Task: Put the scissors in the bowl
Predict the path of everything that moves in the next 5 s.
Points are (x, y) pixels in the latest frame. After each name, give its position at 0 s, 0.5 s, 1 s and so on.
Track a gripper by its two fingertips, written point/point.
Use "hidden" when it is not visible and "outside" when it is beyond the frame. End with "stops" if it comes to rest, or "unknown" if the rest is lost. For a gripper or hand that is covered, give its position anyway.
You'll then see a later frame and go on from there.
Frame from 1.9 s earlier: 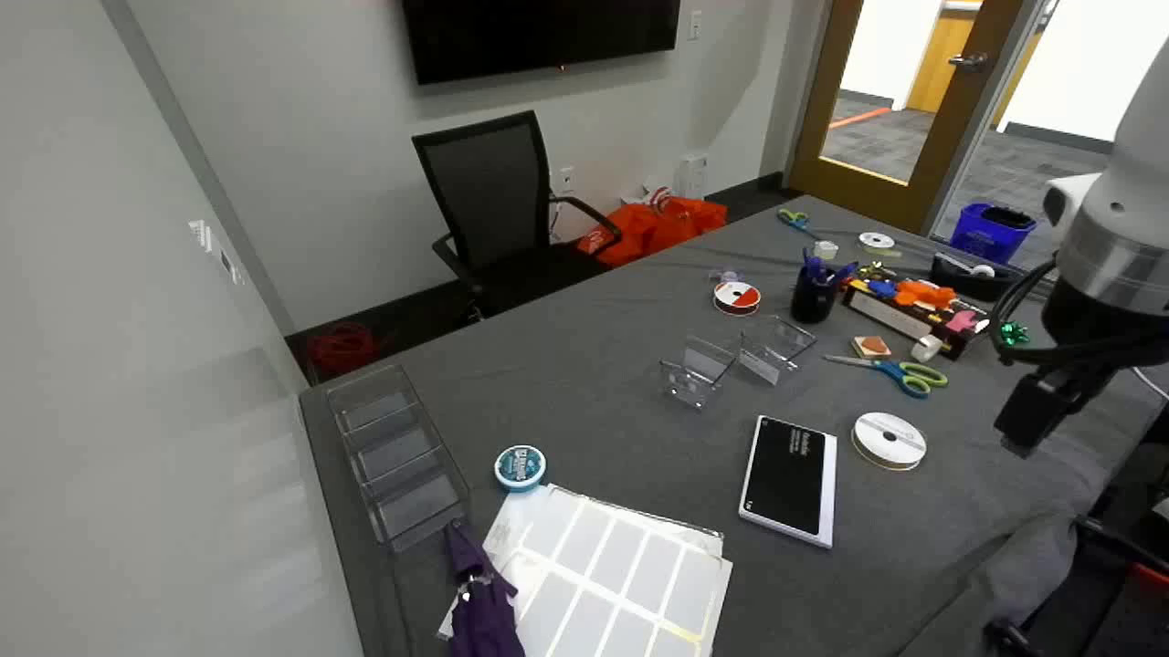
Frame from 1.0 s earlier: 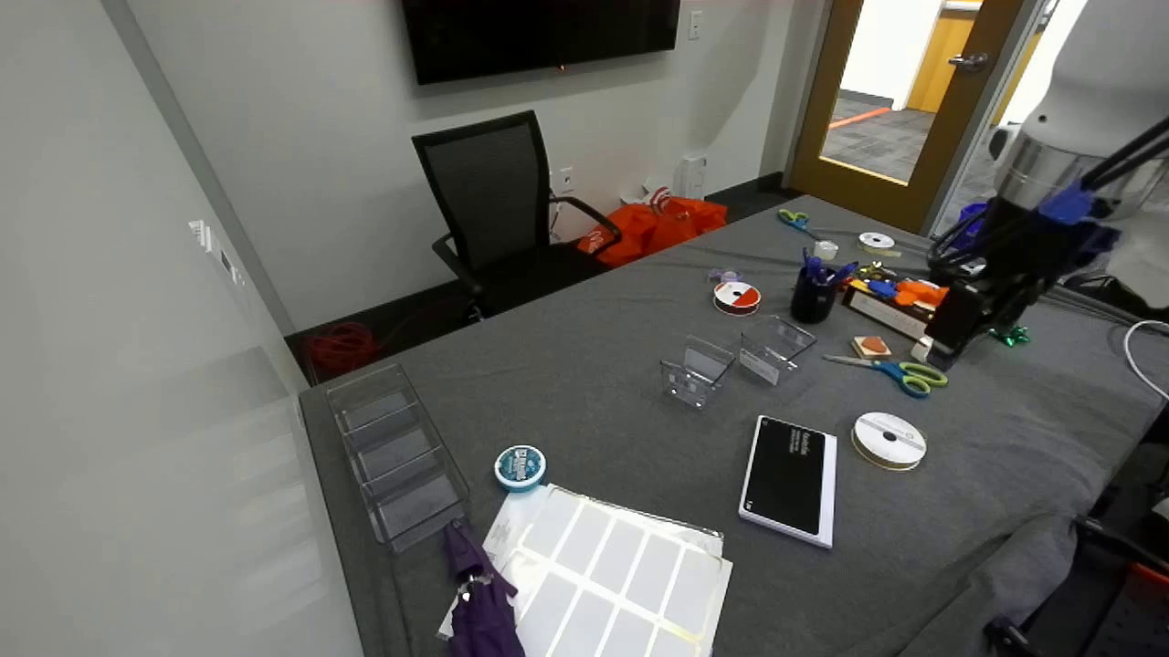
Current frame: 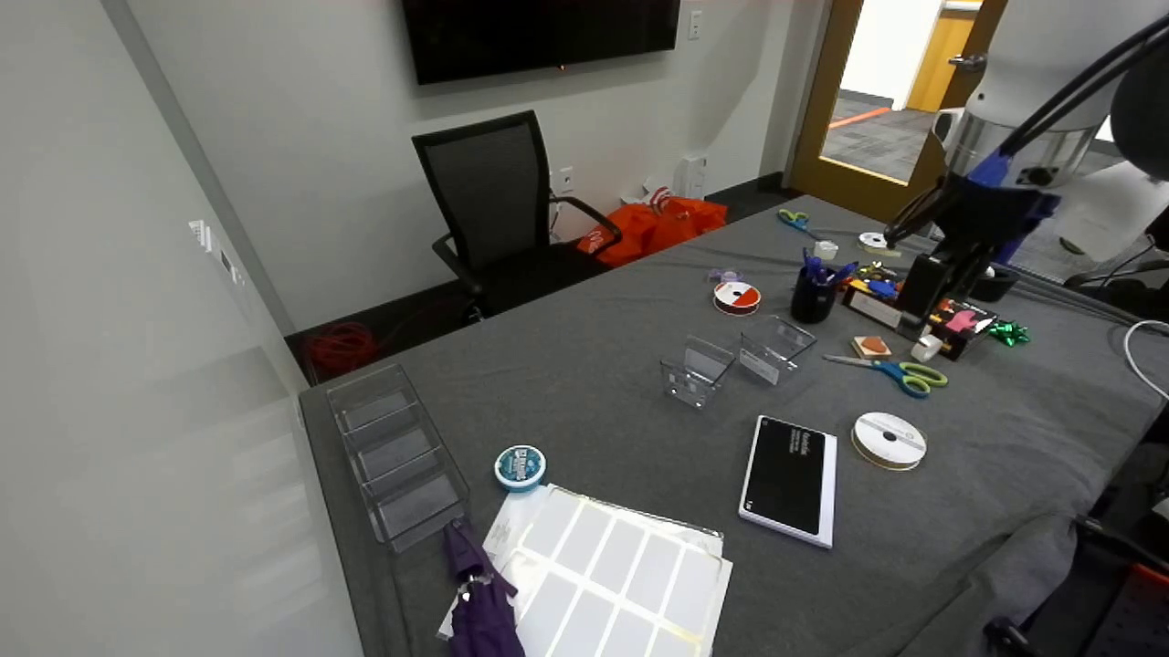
gripper: (949, 295)/(908, 329) (938, 282)/(905, 304) (912, 275)/(890, 300) (897, 273)/(881, 299) (899, 272)/(883, 299) (911, 289)/(893, 314) (915, 313)/(897, 337) (921, 330)/(906, 355) (921, 325)/(908, 350) (910, 343)/(898, 367) (897, 350)/(887, 373)

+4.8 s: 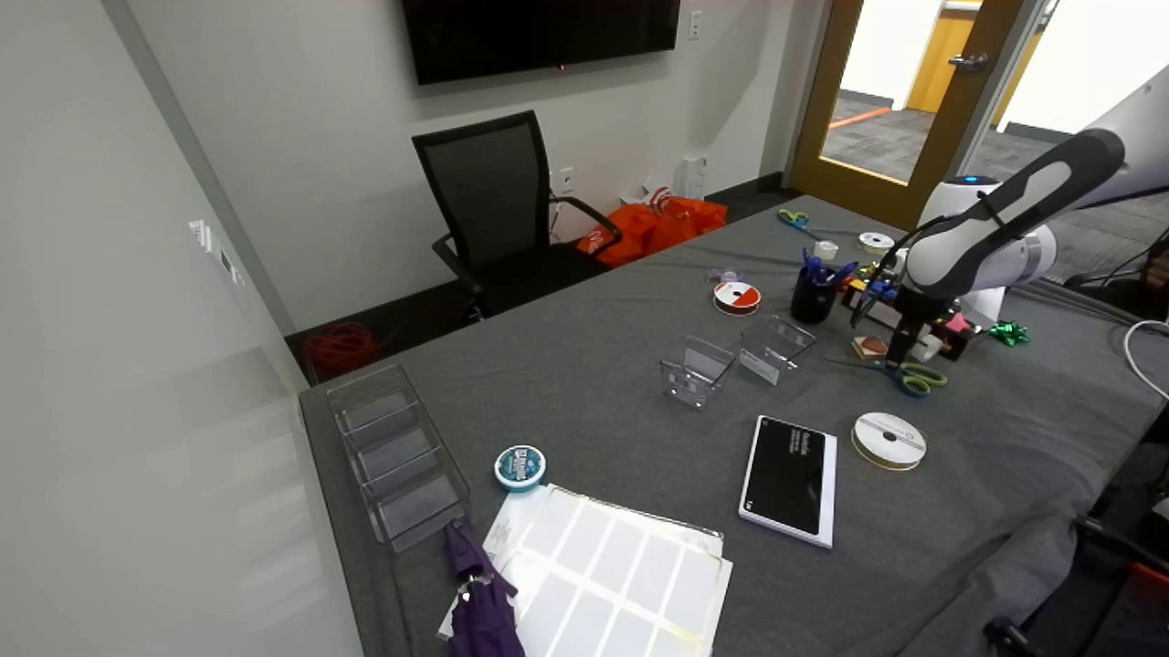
blue and green scissors: (900, 372) (900, 370) (900, 368) (903, 368) (910, 370) (908, 367) (894, 356) (860, 347) (825, 345) (806, 341) (767, 332)
gripper: (902, 348)/(891, 372) (890, 356)/(883, 373) (886, 358)/(883, 366) (886, 358)/(883, 366) (892, 359)/(890, 368) (891, 355)/(888, 363) (880, 342)/(876, 350) (845, 331)/(840, 338) (805, 329)/(799, 336) (802, 328)/(796, 335) (747, 312)/(739, 316)

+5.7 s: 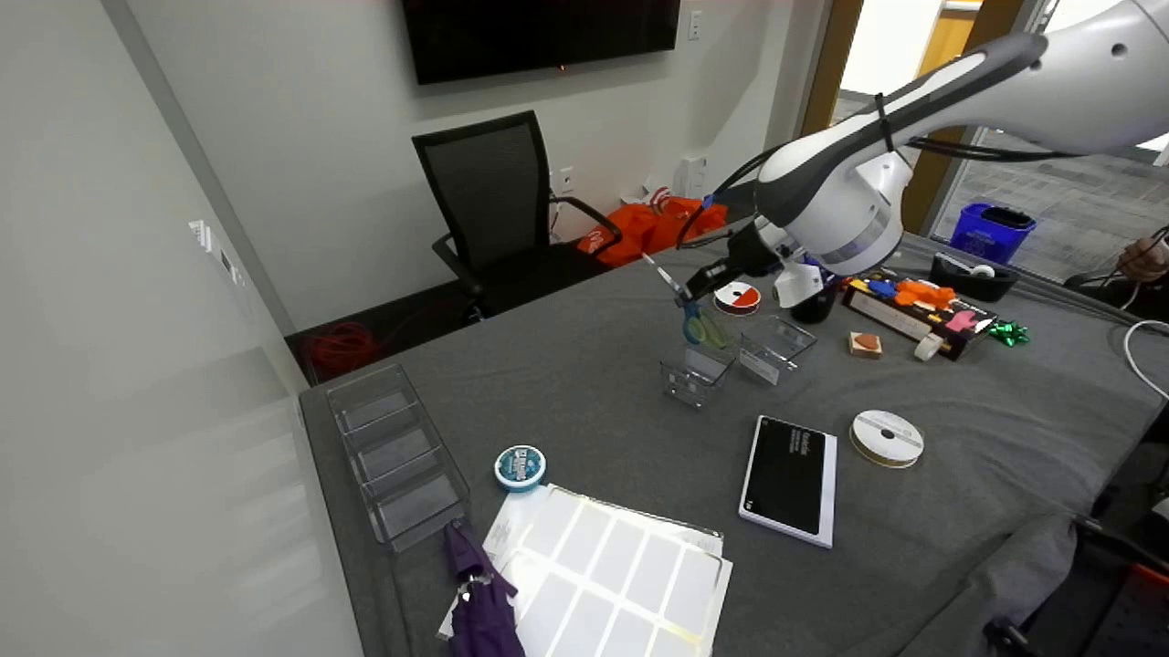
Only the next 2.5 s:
blue and green scissors: (690, 312) (690, 325) (690, 338) (690, 358) stops
gripper: (689, 299)/(681, 302) (678, 307)/(671, 310) (685, 321)/(679, 325) (699, 328)/(687, 338) (701, 326)/(686, 338) (727, 319)/(707, 331)

